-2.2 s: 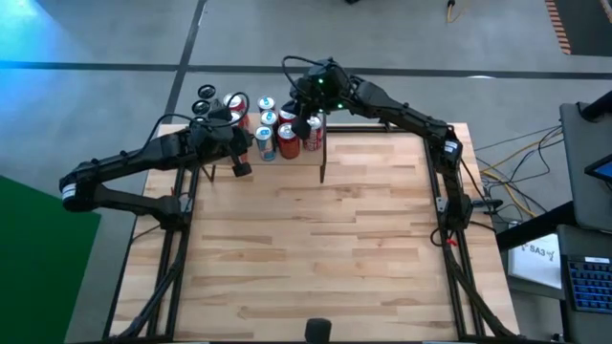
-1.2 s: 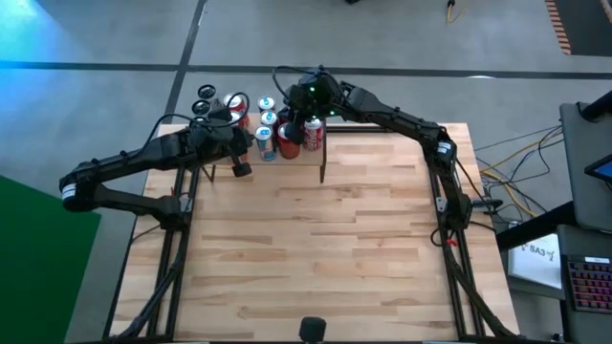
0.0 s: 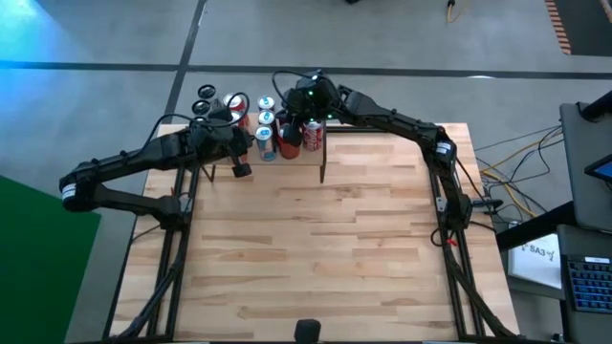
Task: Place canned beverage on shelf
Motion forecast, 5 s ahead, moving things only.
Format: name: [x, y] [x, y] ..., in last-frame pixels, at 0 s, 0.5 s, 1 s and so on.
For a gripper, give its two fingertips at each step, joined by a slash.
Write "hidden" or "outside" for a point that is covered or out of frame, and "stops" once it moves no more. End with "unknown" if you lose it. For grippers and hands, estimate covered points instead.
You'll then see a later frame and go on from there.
robot's left gripper: [254, 137]/[254, 137] [254, 137]/[254, 137] [255, 138]/[255, 138] [251, 135]/[251, 135] [241, 128]/[241, 128] [231, 125]/[231, 125] stops
robot's right gripper: [276, 116]/[276, 116] [276, 117]/[276, 117] [275, 117]/[275, 117] [281, 115]/[281, 115] [300, 106]/[300, 106] [314, 102]/[314, 102] [315, 113]/[315, 113] [312, 118]/[312, 118] [310, 122]/[310, 122] [311, 124]/[311, 124] [311, 127]/[311, 127]

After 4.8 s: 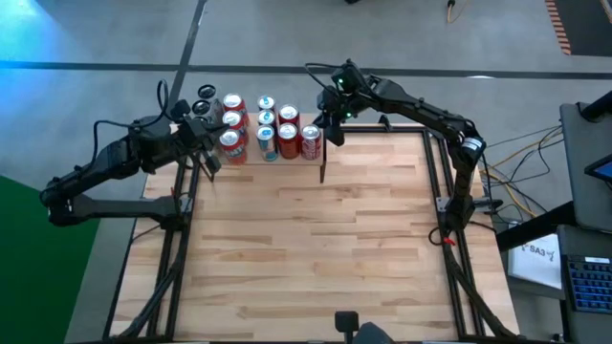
robot's left gripper: [229, 125]/[229, 125] [230, 125]/[230, 125] [219, 119]/[219, 119] [204, 124]/[204, 124] [198, 130]/[198, 130] [198, 125]/[198, 125] stops
robot's right gripper: [311, 127]/[311, 127] [314, 121]/[314, 121] [322, 110]/[322, 110] [321, 115]/[321, 115] [322, 122]/[322, 122] [324, 123]/[324, 123] stops

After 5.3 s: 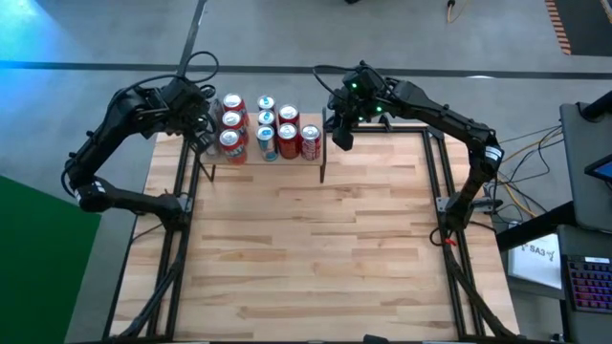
robot's left gripper: [197, 123]/[197, 123] [198, 125]/[198, 125] [199, 126]/[199, 126] [201, 128]/[201, 128] [202, 129]/[202, 129] [195, 124]/[195, 124] [199, 126]/[199, 126] [199, 126]/[199, 126] [186, 112]/[186, 112] [181, 129]/[181, 129] [183, 125]/[183, 125]
robot's right gripper: [323, 127]/[323, 127] [323, 127]/[323, 127] [323, 128]/[323, 128] [323, 129]/[323, 129] [323, 129]/[323, 129] [323, 129]/[323, 129] [323, 129]/[323, 129] [322, 128]/[322, 128] [301, 110]/[301, 110] stops

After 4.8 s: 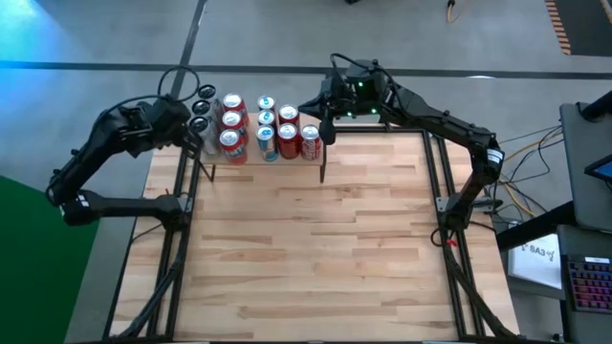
robot's left gripper: [183, 128]/[183, 128] [185, 126]/[185, 126] [189, 127]/[189, 127] [187, 123]/[187, 123] [204, 126]/[204, 126] [208, 124]/[208, 124] [207, 122]/[207, 122] [210, 121]/[210, 121] [206, 121]/[206, 121] [199, 124]/[199, 124] [197, 127]/[197, 127]

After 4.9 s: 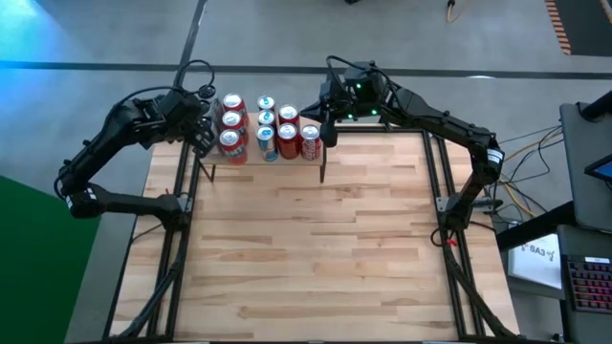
robot's left gripper: [197, 126]/[197, 126] [197, 128]/[197, 128] [198, 128]/[198, 128] [196, 123]/[196, 123] [205, 125]/[205, 125] [224, 144]/[224, 144] [223, 156]/[223, 156] [209, 165]/[209, 165] [192, 170]/[192, 170] [200, 179]/[200, 179] [213, 189]/[213, 189]
robot's right gripper: [300, 114]/[300, 114] [300, 114]/[300, 114] [300, 114]/[300, 114] [300, 116]/[300, 116] [299, 126]/[299, 126] [301, 143]/[301, 143] [319, 158]/[319, 158] [331, 168]/[331, 168] [348, 178]/[348, 178] [355, 187]/[355, 187] [369, 190]/[369, 190]

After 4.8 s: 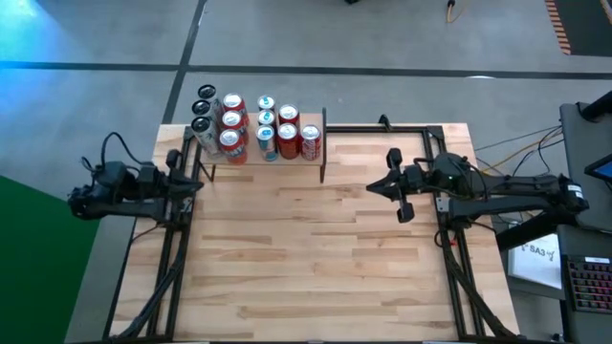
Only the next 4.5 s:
robot's left gripper: [205, 185]/[205, 185] [222, 194]/[222, 194] [232, 200]/[232, 200] [236, 211]/[236, 211] [240, 215]/[240, 215] stops
robot's right gripper: [364, 189]/[364, 188] [373, 191]/[373, 191] [380, 198]/[380, 198] [383, 202]/[383, 202] stops

